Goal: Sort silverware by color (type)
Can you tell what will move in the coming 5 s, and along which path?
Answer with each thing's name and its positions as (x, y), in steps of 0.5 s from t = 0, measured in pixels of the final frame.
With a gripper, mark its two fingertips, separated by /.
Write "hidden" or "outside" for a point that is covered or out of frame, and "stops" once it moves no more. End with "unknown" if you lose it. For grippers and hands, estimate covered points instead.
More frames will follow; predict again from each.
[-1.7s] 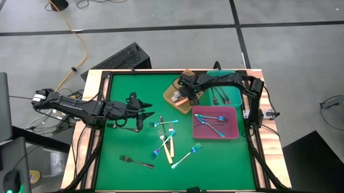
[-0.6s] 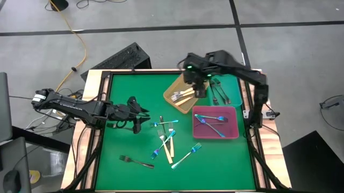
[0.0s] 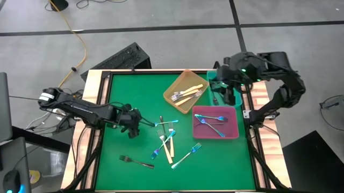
black metal fork: (122, 128) (122, 128) (123, 128) (127, 127) (135, 126) (144, 121) (148, 120) (152, 118) (157, 116) (161, 112) (163, 112)
robot's left gripper: (138, 119)/(139, 125) (125, 122)/(127, 128) (121, 123)/(123, 129) (123, 127)/(123, 129) (132, 127)/(132, 127) (147, 122)/(147, 122) (149, 119)/(149, 119) (149, 119)/(149, 119) (157, 115)/(157, 115) (162, 111)/(162, 111) (166, 114)/(166, 114)
robot's right gripper: (211, 92)/(212, 82) (209, 100)/(209, 91) (206, 103)/(205, 93) (205, 103)/(205, 93) (205, 103)/(205, 94) (204, 108)/(203, 98) (194, 119)/(193, 109) (181, 117)/(181, 109) (170, 122)/(171, 113) (166, 122)/(166, 114) (166, 118)/(167, 110)

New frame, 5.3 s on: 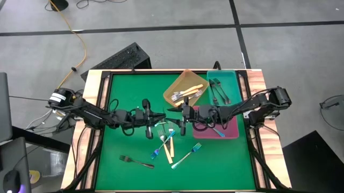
black metal fork: (164, 116) (166, 116) (167, 116) (169, 115) (169, 115) (170, 115) (178, 109) (202, 95) (214, 93) (219, 92) (219, 93)
robot's left gripper: (166, 115)/(166, 115) (169, 114)/(169, 114) (169, 115)/(169, 115) (170, 115)/(170, 115) (170, 113)/(170, 114) (169, 110)/(170, 117) (159, 104)/(160, 110) stops
robot's right gripper: (166, 118)/(167, 110) (166, 119)/(167, 111) (166, 119)/(167, 112) (166, 116)/(166, 115) (166, 116)/(167, 115) (167, 115)/(167, 114) (176, 105)/(176, 104) (201, 79)/(201, 79) (219, 78)/(220, 78) (225, 84)/(226, 83) (227, 90)/(228, 90)

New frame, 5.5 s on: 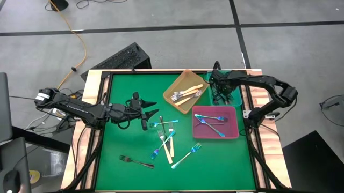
robot's right gripper: (226, 92)/(227, 92) (227, 95)/(227, 95) (226, 96)/(227, 95) (226, 95)/(227, 95) (224, 96)/(225, 95) (223, 96)/(225, 95) (223, 96)/(225, 95) (223, 96)/(225, 95) (221, 95)/(224, 93) (222, 95)/(225, 93) (219, 92)/(223, 89)

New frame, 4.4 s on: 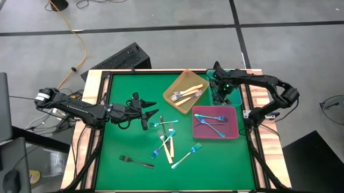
iridescent blue fork: (163, 123) (163, 123) (163, 123) (163, 123) (163, 123) (163, 123) (163, 122) (163, 119) (164, 115) (161, 111) (157, 109)
robot's left gripper: (157, 103)/(159, 109) (157, 104)/(159, 110) (156, 109)/(158, 115) (154, 115)/(155, 120) (156, 115)/(158, 120) (161, 119)/(161, 125) (159, 123)/(159, 126) (159, 123)/(159, 123) (160, 116)/(160, 116) (161, 113)/(161, 113) (157, 111)/(157, 111)
robot's right gripper: (222, 95)/(225, 93) (220, 94)/(224, 91) (211, 91)/(215, 88) (205, 103)/(207, 99) (199, 114)/(200, 108) (199, 116)/(200, 110) (199, 115)/(200, 110) (199, 115)/(200, 109) (195, 114)/(196, 109) (188, 117)/(188, 111) (166, 120)/(166, 114)

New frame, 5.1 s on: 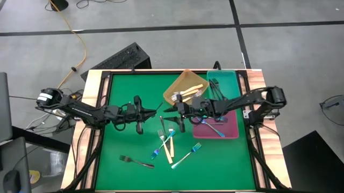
iridescent blue fork: (156, 109) (155, 110) (158, 110) (160, 111) (162, 112) (163, 112) (164, 110) (166, 108) (182, 104) (198, 108) (205, 117)
robot's left gripper: (157, 112)/(157, 112) (155, 112)/(155, 112) (157, 113)/(157, 113) (162, 115)/(162, 115) (163, 116)/(163, 116) (163, 116)/(163, 116) (164, 114)/(164, 117) (162, 114)/(163, 120) (156, 110)/(158, 116) (150, 107)/(153, 113) (149, 106)/(152, 112)
robot's right gripper: (164, 119)/(163, 113) (161, 117)/(161, 110) (161, 116)/(160, 109) (159, 118)/(159, 111) (159, 116)/(159, 111) (159, 114)/(159, 113) (159, 112)/(159, 112) (163, 108)/(163, 107) (181, 104)/(181, 104) (198, 110)/(198, 109) (205, 121)/(205, 121)

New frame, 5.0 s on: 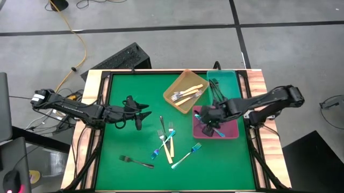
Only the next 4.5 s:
robot's left gripper: (149, 106)/(152, 112) (149, 106)/(151, 111) (149, 106)/(151, 111) (148, 106)/(151, 111) (148, 106)/(151, 111) (148, 106)/(151, 111) (148, 106)/(151, 111) (148, 106)/(151, 111) (150, 113)/(152, 118) (153, 122)/(152, 128)
robot's right gripper: (205, 121)/(205, 121) (214, 123)/(214, 123) (214, 127)/(214, 126) (213, 127)/(213, 127) (211, 126)/(211, 124) (209, 126)/(210, 124) (210, 128)/(211, 125) (209, 127)/(210, 122) (202, 124)/(203, 119) (202, 123)/(203, 118)

